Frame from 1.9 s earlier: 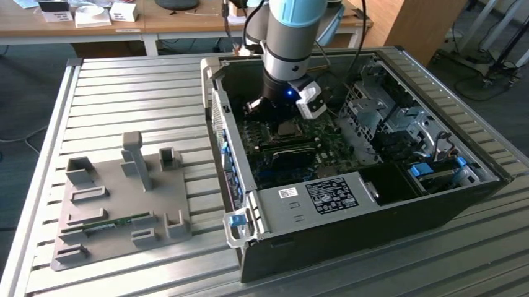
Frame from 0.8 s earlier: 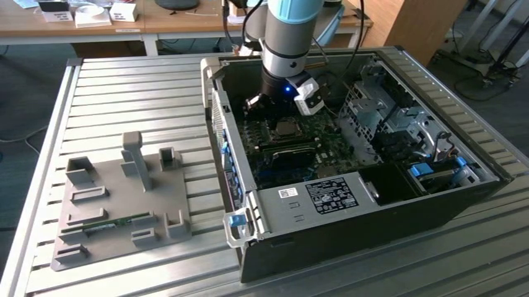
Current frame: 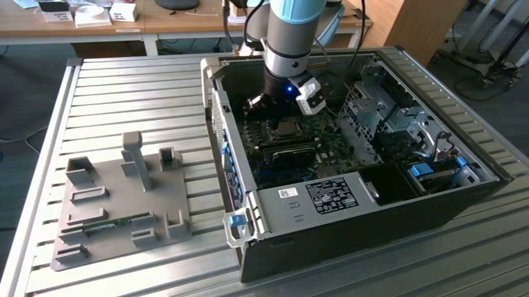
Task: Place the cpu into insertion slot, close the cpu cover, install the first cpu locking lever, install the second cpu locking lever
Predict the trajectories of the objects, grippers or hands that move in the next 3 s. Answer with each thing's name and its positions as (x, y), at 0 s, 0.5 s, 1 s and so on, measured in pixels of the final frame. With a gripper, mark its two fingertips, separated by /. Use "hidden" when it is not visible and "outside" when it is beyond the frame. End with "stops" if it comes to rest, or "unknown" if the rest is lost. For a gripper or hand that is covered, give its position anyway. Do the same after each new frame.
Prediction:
black robot gripper: (274, 129)/(274, 125) (278, 128)/(278, 125) (282, 127)/(282, 124) (285, 127)/(285, 124) stops

